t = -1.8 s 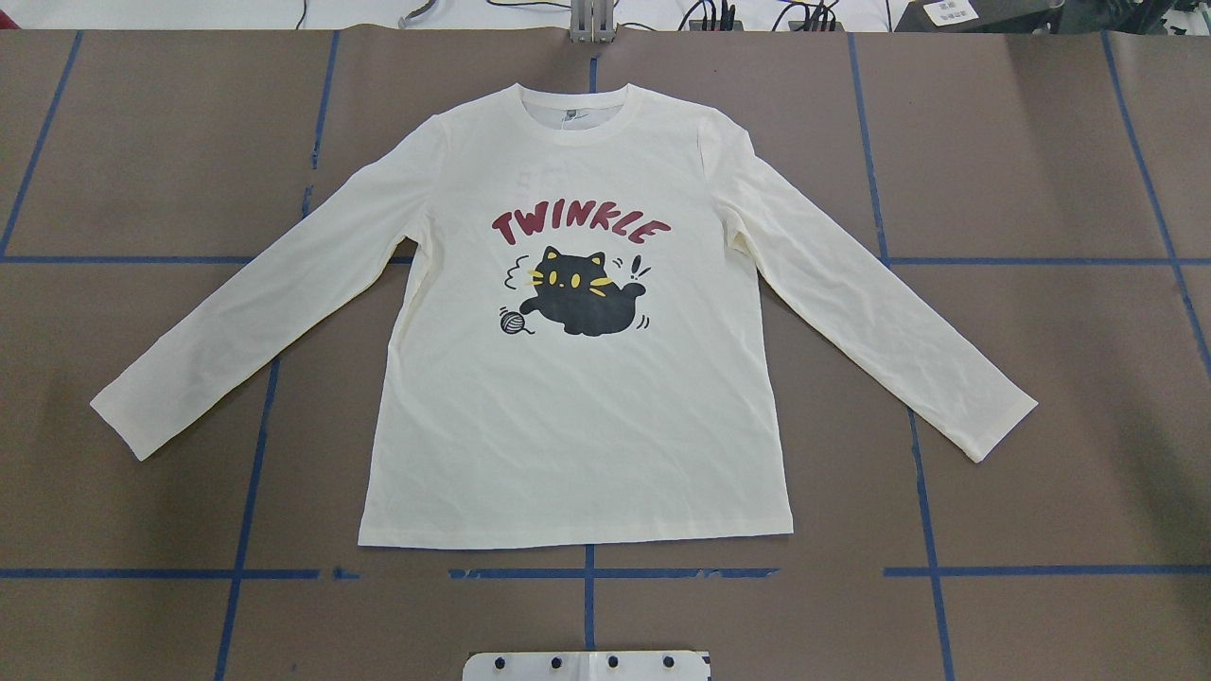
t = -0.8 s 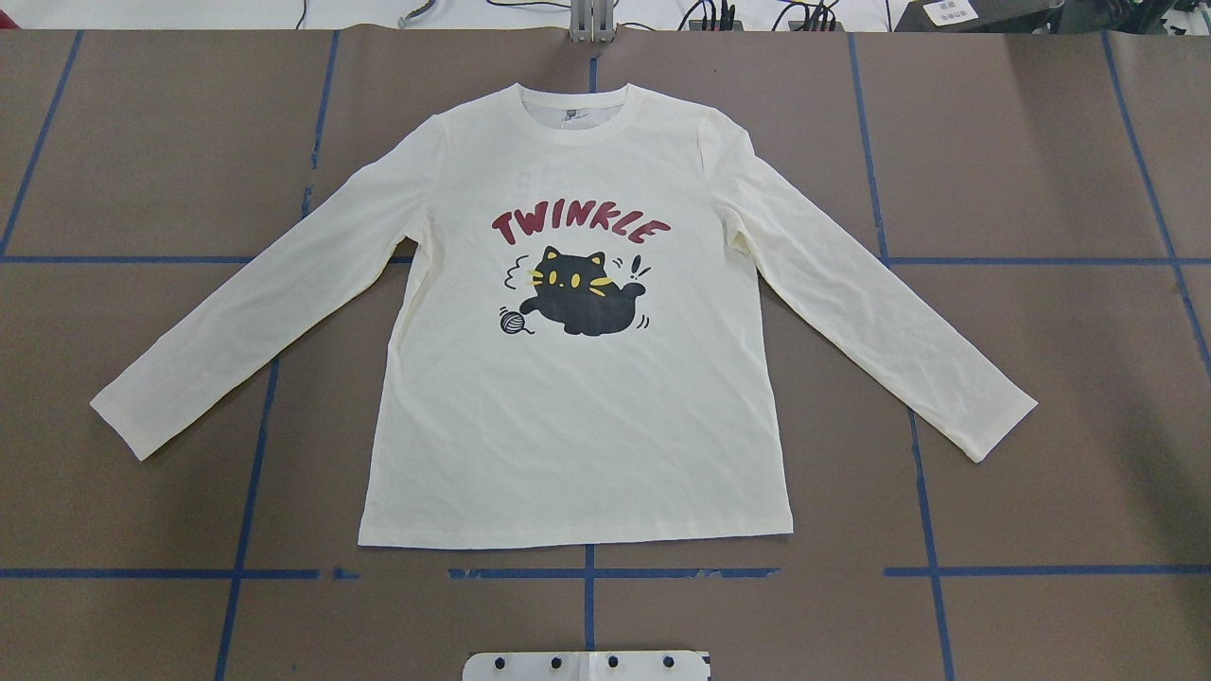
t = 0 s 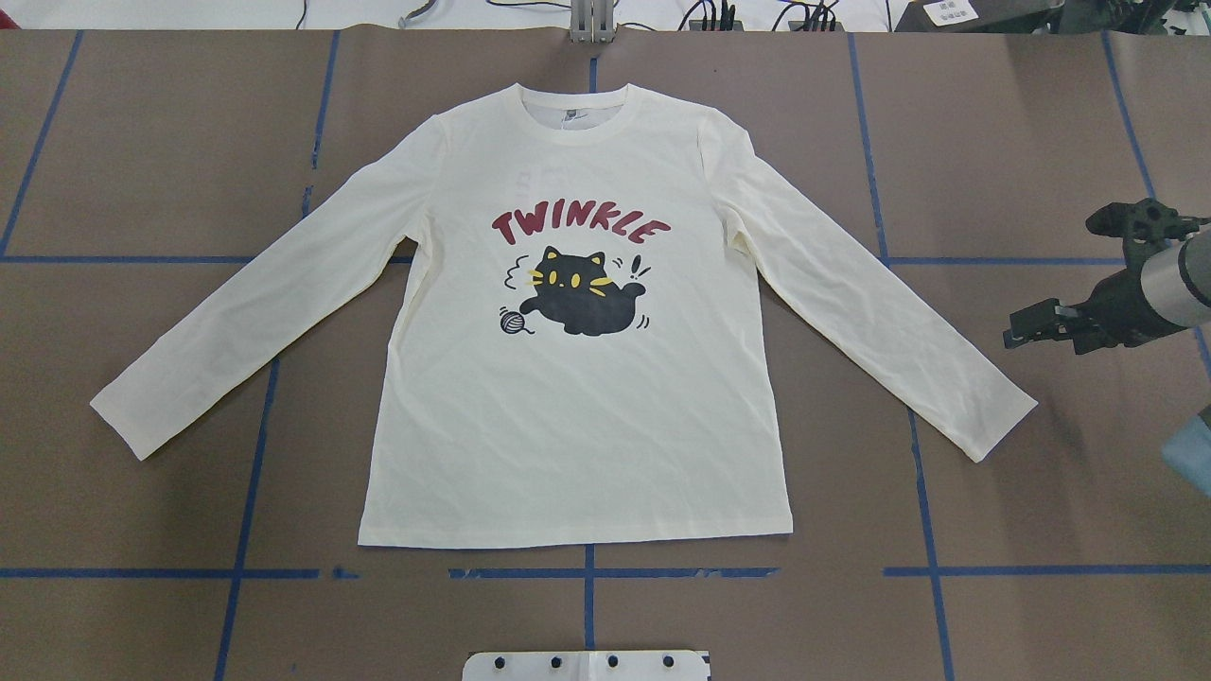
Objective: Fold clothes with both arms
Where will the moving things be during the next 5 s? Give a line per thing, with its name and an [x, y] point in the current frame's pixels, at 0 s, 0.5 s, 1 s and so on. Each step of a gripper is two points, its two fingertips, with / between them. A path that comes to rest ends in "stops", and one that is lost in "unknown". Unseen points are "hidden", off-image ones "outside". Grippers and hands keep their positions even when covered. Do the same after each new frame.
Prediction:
white long-sleeve cat shirt: [571, 320] [571, 320] [571, 320] [571, 320] [562, 320] [552, 320] [542, 320] [536, 322] stops
robot's right gripper: [1010, 342]/[1076, 346] [996, 378]/[1051, 386] [1007, 396]/[1049, 403] [1015, 404]/[1044, 408] [1008, 401]/[1008, 401] [854, 330]/[854, 330] [649, 219]/[649, 219] [466, 207]/[467, 207] [391, 242]/[391, 242] [371, 235]/[372, 236] [375, 228]/[376, 228]

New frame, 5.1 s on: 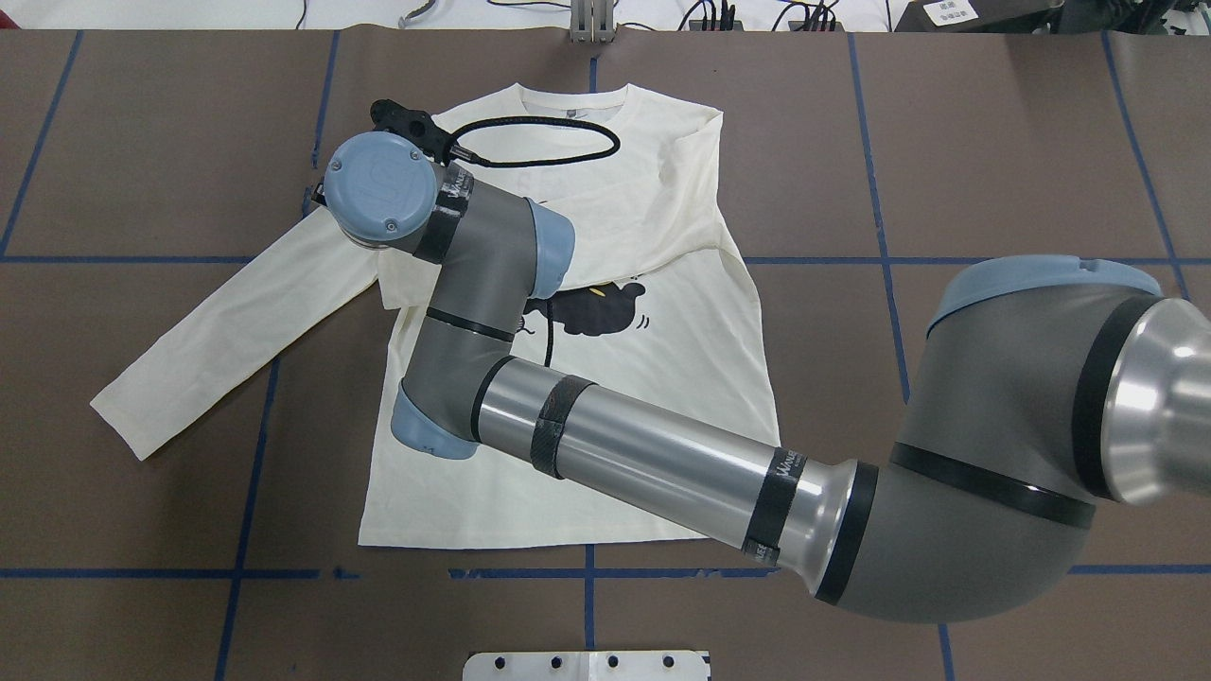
white long-sleeve cat shirt: [530, 323] [530, 323] [530, 323] [530, 323] [530, 323] [530, 323] [530, 323] [530, 323] [532, 323] [551, 322] [573, 325]
robot's left gripper: outside outside outside/[5, 272] outside/[45, 348] [25, 391]/[82, 391] [69, 395]/[115, 396] [82, 397]/[123, 398] [94, 403]/[116, 403] [123, 398]/[125, 398] [297, 286]/[299, 286] [525, 145]/[527, 144]
robot's right gripper: [374, 226]/[375, 226] [344, 206]/[380, 223] [369, 188]/[429, 223] [560, 221]/[620, 261] [720, 224]/[777, 268] [754, 226]/[810, 271] [753, 225]/[810, 270] [758, 227]/[814, 273] [766, 224]/[822, 270] [837, 202]/[892, 251] [940, 203]/[996, 247]

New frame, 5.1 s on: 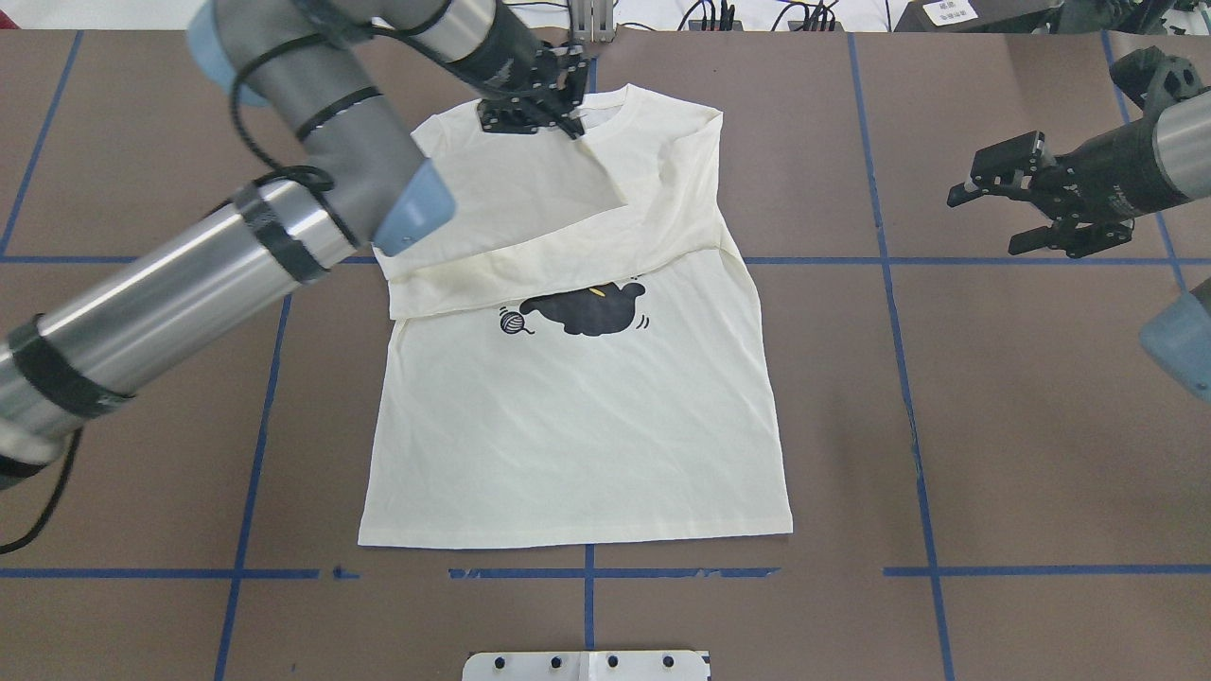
robot's left gripper: [579, 136]/[581, 135] [720, 204]/[721, 203] [720, 212]/[733, 206] [619, 239]/[674, 211] [480, 257]/[532, 237] [460, 261]/[513, 241] [460, 261]/[512, 241] [456, 263]/[507, 243] [446, 283]/[499, 260] [386, 440]/[444, 422] [359, 527]/[409, 511]
robot's right gripper: [951, 200]/[1007, 244] [980, 194]/[1035, 239] [979, 194]/[1035, 239] [879, 259]/[938, 302] [736, 467]/[799, 505] [738, 526]/[791, 564] [758, 520]/[803, 552] [778, 528]/[787, 535] [778, 520]/[779, 521] [790, 524]/[792, 525] [795, 529]/[796, 530]

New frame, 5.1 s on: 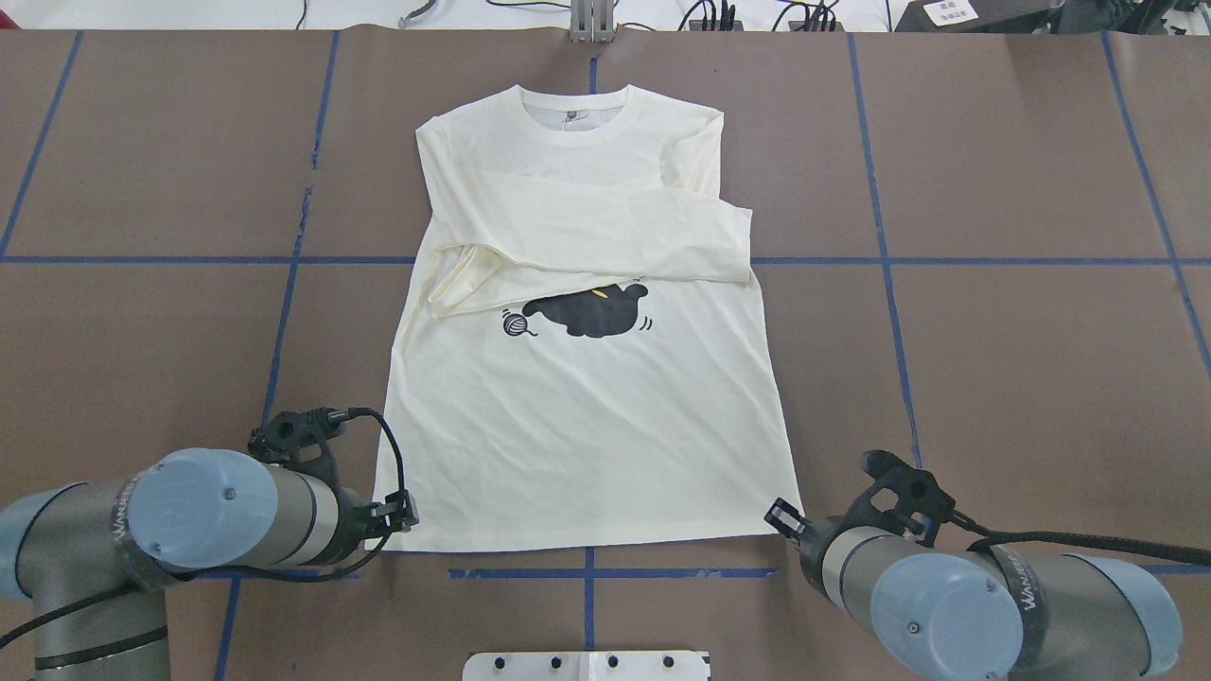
white long-sleeve cat shirt: [583, 327] [583, 327] [583, 327] [583, 327] [583, 348] [586, 373] [587, 345] [583, 289] [581, 266] [581, 259] [581, 251]
robot's left gripper: [359, 535]/[407, 519] [355, 547]/[403, 532] [358, 549]/[399, 536] [378, 543]/[380, 542] [373, 551]/[374, 550] [341, 595]/[342, 595] [397, 471]/[398, 471] [383, 279]/[384, 278] [378, 192]/[379, 192] [406, 155]/[406, 155] [399, 162]/[399, 162]
robot's right gripper: [795, 530]/[796, 531] [795, 530]/[796, 530] [794, 529]/[795, 530] [794, 529]/[795, 529] [793, 539]/[794, 540] [817, 589]/[819, 590] [810, 499]/[811, 500] [809, 322]/[810, 323] [784, 209]/[785, 209] [749, 172]/[751, 173] [747, 168]/[748, 168]

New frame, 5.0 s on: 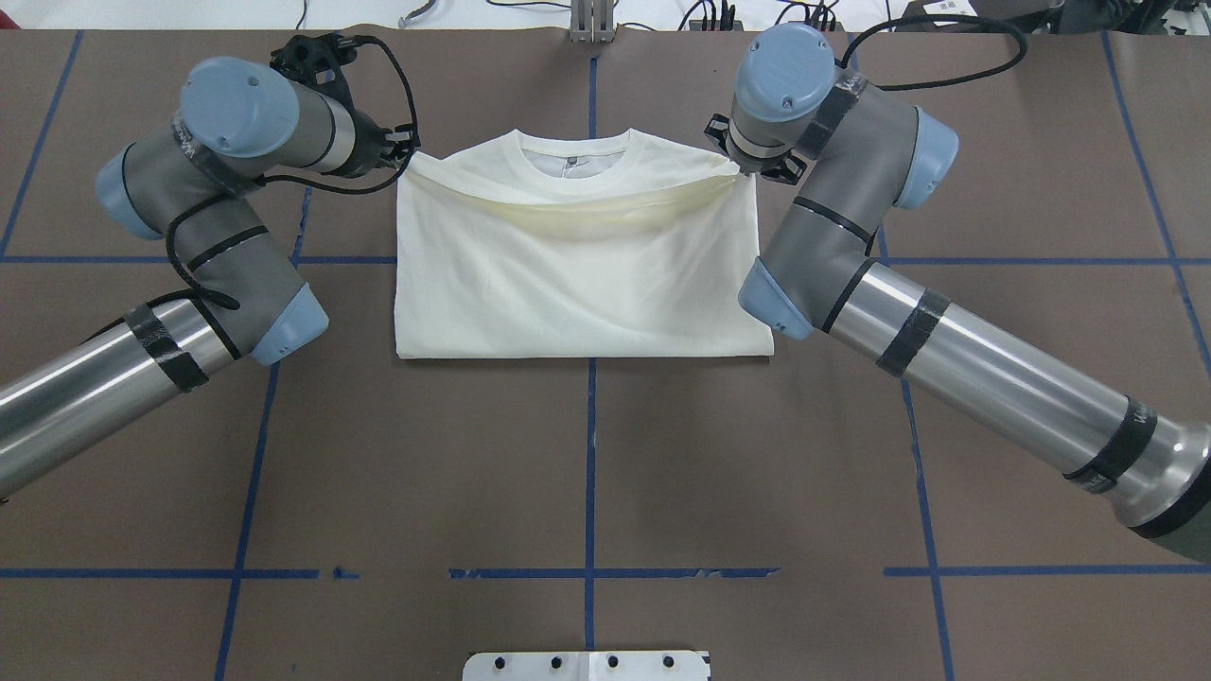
robot's left gripper: [400, 161]/[400, 161] [386, 174]/[386, 174] [370, 184]/[390, 179] [375, 177]/[402, 170] [374, 172]/[400, 165] [373, 162]/[399, 156] [370, 156]/[395, 150] [364, 146]/[389, 140] [361, 142]/[386, 136] [356, 137]/[381, 131] [352, 136]/[377, 130]
robot's right gripper: [747, 168]/[748, 169] [742, 160]/[743, 161] [738, 158]/[752, 165] [733, 166]/[768, 187] [744, 241]/[780, 273] [741, 279]/[780, 316] [737, 308]/[776, 343] [755, 322]/[791, 353] [750, 327]/[784, 356] [748, 331]/[781, 359] [763, 343]/[767, 347]

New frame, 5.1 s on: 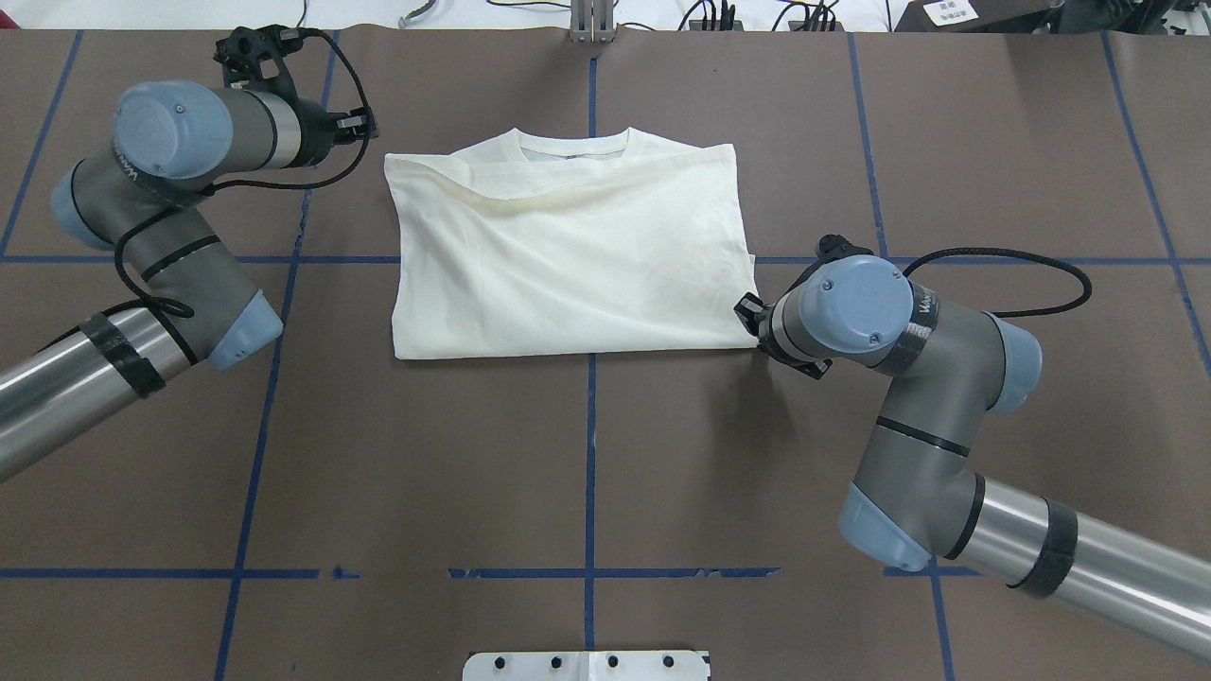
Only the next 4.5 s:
white long-sleeve cat shirt: [573, 248] [591, 265] [672, 399] [717, 474] [719, 482] [719, 482] [721, 482] [723, 482] [692, 457] [647, 395]
robot's left gripper: [350, 136]/[376, 130] [359, 129]/[384, 124] [396, 179]/[421, 174] [414, 238]/[442, 228] [443, 354]/[499, 319] [490, 444]/[534, 418] [495, 452]/[527, 433] [501, 445]/[517, 436] [489, 377]/[491, 376] [483, 257]/[485, 256]
robot's right gripper: [765, 344]/[765, 344] [777, 367]/[777, 367] [815, 590]/[815, 590] outside [797, 571]/[868, 618] [810, 466]/[878, 515] [811, 447]/[878, 494] [812, 445]/[879, 493] [811, 440]/[878, 488] [777, 420]/[842, 468]

